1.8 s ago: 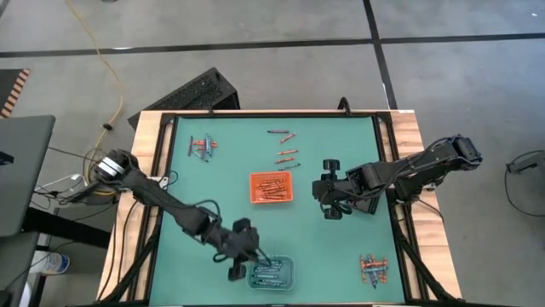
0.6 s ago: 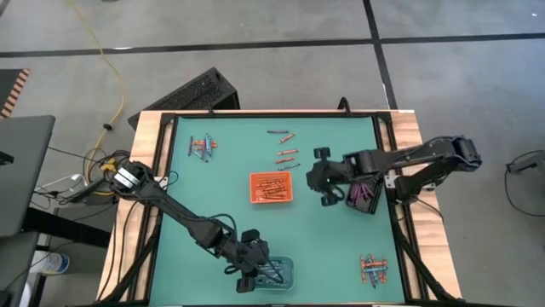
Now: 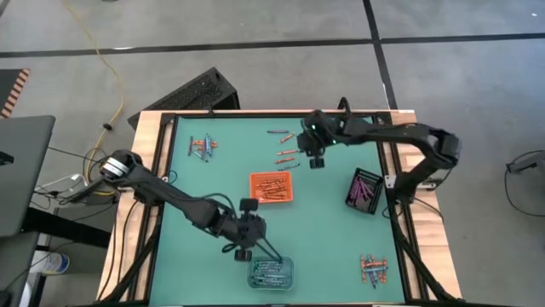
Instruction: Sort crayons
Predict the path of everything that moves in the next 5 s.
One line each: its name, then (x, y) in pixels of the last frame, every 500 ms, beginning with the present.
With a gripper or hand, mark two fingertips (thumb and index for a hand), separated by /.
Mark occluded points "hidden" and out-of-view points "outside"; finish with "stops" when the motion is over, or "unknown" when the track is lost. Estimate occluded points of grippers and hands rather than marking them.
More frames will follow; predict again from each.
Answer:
orange crayon: (287, 138) (287, 138) (287, 138) (288, 139) (289, 142) (288, 140) (280, 173) (271, 191) stops
hand on the right: outside (326, 293)/(333, 281) (324, 286)/(331, 274) (318, 291)/(324, 280) (318, 296)/(324, 286) (315, 304)/(324, 298) outside outside outside outside outside
robot's left gripper: (264, 229)/(263, 237) (252, 193)/(252, 200) (251, 189)/(252, 196) (251, 190)/(251, 197) (250, 192)/(251, 199) (248, 191)/(249, 198) (239, 182)/(240, 189) (227, 167)/(229, 173) (216, 167)/(219, 173) (221, 167)/(224, 173) (222, 167)/(225, 173)
robot's right gripper: (299, 152)/(298, 144) (291, 132)/(291, 125) (295, 135)/(293, 129) (291, 140)/(289, 137) (293, 143)/(293, 143) (291, 141)/(291, 141) (280, 167)/(280, 167) (276, 192)/(276, 192) (270, 192)/(270, 192) (272, 186)/(270, 183) (283, 178)/(279, 170)

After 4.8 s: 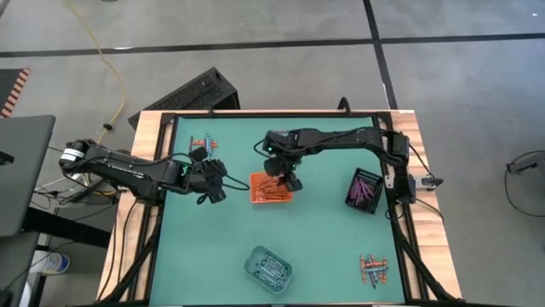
orange crayon: hidden hidden (287, 153) (287, 152) (287, 152) (283, 156) (277, 168) (270, 180) stops
robot's left gripper: (222, 167)/(224, 173) (226, 167)/(229, 173) (228, 170)/(230, 176) (228, 170)/(231, 177) (228, 172)/(231, 179) (228, 173)/(231, 179) (228, 174)/(231, 180) (229, 175)/(231, 181) (231, 173)/(233, 179) (239, 160)/(241, 166) (249, 135)/(250, 141)
robot's right gripper: (276, 186)/(272, 178) (291, 156)/(288, 148) (297, 152)/(295, 147) (295, 153)/(293, 148) (296, 153)/(295, 151) (295, 149)/(295, 149) (287, 152)/(287, 152) (277, 178)/(277, 178) (275, 181)/(275, 181) (279, 186)/(278, 181) (291, 190)/(290, 180)

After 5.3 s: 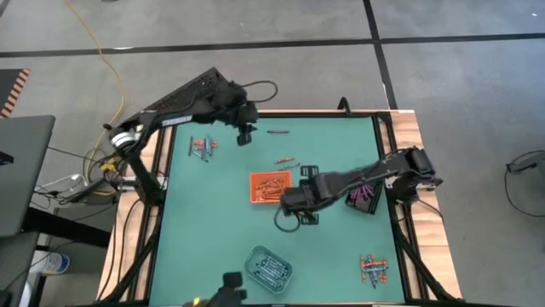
hand on the left: outside (235, 290)/(228, 277) (248, 289)/(240, 278) (246, 291)/(239, 279) (247, 290)/(239, 279) (242, 293)/(235, 282) outside outside outside outside outside
robot's left gripper: (255, 124)/(256, 129) (268, 120)/(268, 125) (271, 127)/(271, 132) (268, 129)/(268, 134) (268, 129)/(269, 134) (270, 129)/(270, 134) (261, 103)/(262, 109) (240, 100)/(241, 106) (232, 121)/(234, 127) (232, 127)/(233, 133) (235, 132)/(236, 139)
robot's right gripper: (303, 196)/(303, 187) (321, 206)/(322, 198) (328, 214)/(330, 206) (327, 214)/(328, 206) (326, 215)/(328, 207) (322, 204)/(323, 196) (300, 178)/(299, 170) (292, 143)/(291, 136) (289, 130)/(288, 123) (284, 134)/(284, 128) (286, 134)/(285, 132)

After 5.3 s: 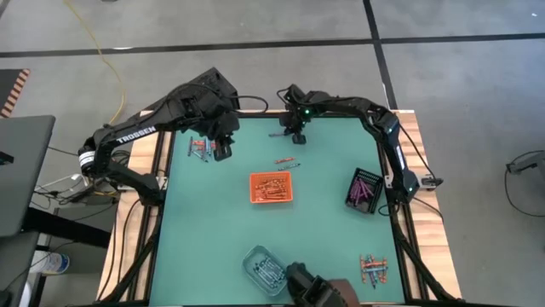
purple crayon: (279, 135) (287, 143) (300, 157) (327, 177) (355, 190) (358, 196) hidden hidden hidden hidden hidden
robot's left gripper: (233, 134)/(235, 141) (233, 138)/(234, 145) (235, 156)/(235, 162) (236, 178)/(236, 184) (247, 181)/(246, 188) (251, 181)/(251, 188) (252, 181)/(251, 188) (245, 211)/(242, 217) (242, 235)/(240, 241) (247, 257)/(245, 263) (248, 272)/(246, 278)
robot's right gripper: (287, 136)/(287, 136) (290, 138)/(290, 138) (307, 153)/(307, 153) (335, 174)/(335, 174) (369, 181)/(369, 181) (375, 183)/(375, 183) (375, 186)/(374, 183) (369, 184)/(368, 179) (335, 196)/(334, 191) (327, 206)/(325, 200) (326, 205)/(324, 199)

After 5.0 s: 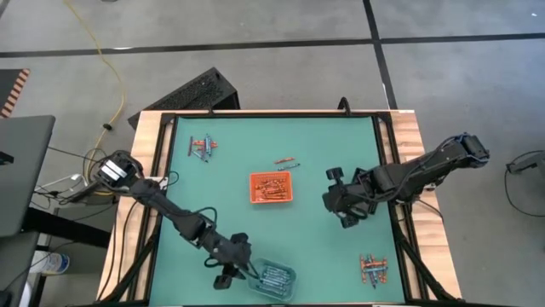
blue crayon: (289, 167) (289, 167) (289, 167) (289, 167) (288, 165) (287, 169) (290, 169) (294, 169) (290, 207) (285, 255) (277, 285)
robot's left gripper: (248, 272)/(246, 278) (239, 274)/(237, 281) (249, 230)/(248, 238) (248, 210)/(247, 217) stops
robot's right gripper: (326, 205)/(324, 199) (316, 188)/(315, 183) (305, 163)/(305, 158) (296, 163)/(295, 158) (293, 168)/(291, 164) (297, 171)/(297, 171) (296, 168)/(296, 168) (298, 159)/(298, 159) (296, 218)/(296, 218) (294, 266)/(294, 266) (287, 287)/(287, 287)

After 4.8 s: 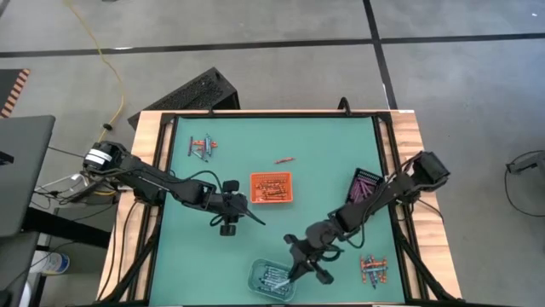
blue crayon: (282, 284) (271, 287) (272, 279) stops
orange crayon: (284, 160) (284, 160) (284, 160) (284, 160) (284, 160) (284, 160) (284, 160) (284, 160) (285, 159) (286, 155) (282, 183)
robot's left gripper: (245, 209)/(244, 215) (245, 210)/(244, 216) (244, 211)/(244, 217) (244, 211)/(244, 218) (244, 212)/(244, 218) (247, 201)/(247, 207) (249, 194)/(249, 201) stops
robot's right gripper: (291, 280)/(291, 280) (281, 287)/(281, 286) (282, 278)/(282, 277) (289, 276)/(287, 267) (301, 214)/(299, 205) (305, 180)/(303, 172) (297, 164)/(296, 157) (293, 161)/(292, 155) stops

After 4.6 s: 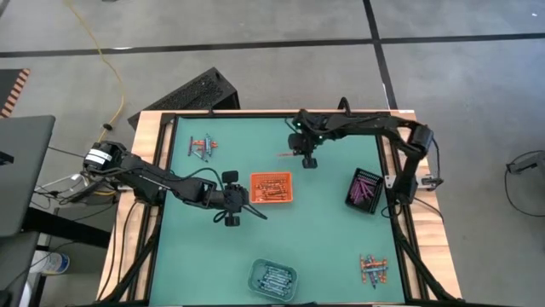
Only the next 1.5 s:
orange crayon: (286, 154) (281, 190) (276, 227) (272, 263)
robot's left gripper: (247, 195)/(247, 201) (247, 195)/(247, 201) (242, 194)/(243, 201) (233, 190)/(235, 196)
robot's right gripper: (293, 154)/(293, 154) (292, 163)/(292, 163) (291, 212)/(291, 212) (282, 257)/(282, 257)

